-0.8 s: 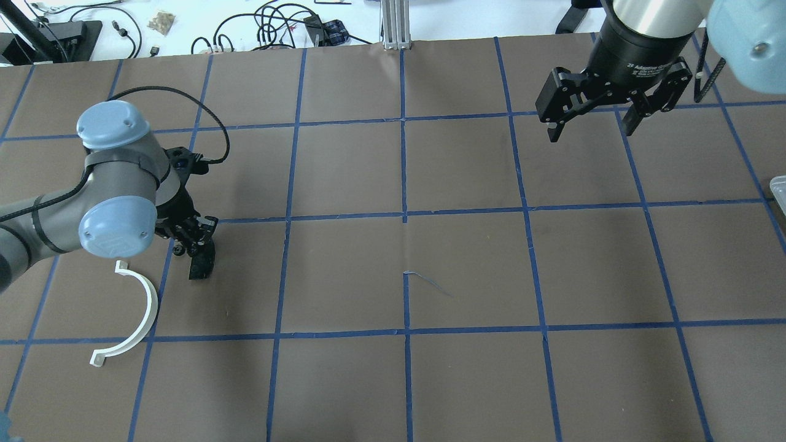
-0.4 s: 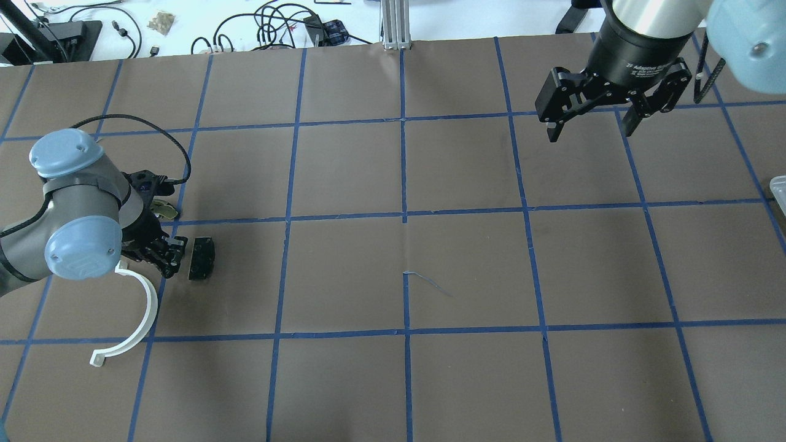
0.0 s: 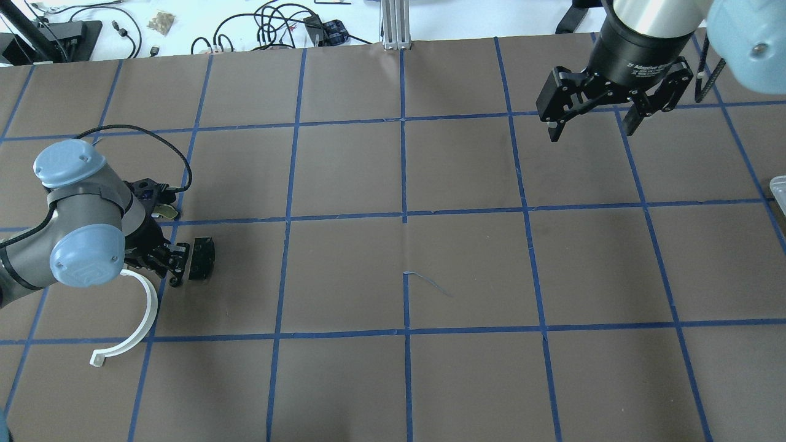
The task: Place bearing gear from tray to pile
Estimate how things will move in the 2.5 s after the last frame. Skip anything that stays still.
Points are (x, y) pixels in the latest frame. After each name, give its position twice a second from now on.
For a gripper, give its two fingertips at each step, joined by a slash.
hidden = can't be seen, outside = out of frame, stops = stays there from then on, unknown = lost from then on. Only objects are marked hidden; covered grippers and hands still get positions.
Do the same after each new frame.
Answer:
robot's left gripper: (166, 273)/(180, 274) (147, 262)/(189, 263) (143, 204)/(191, 205) (138, 152)/(199, 153) (153, 173)/(218, 171) (176, 173)/(242, 173)

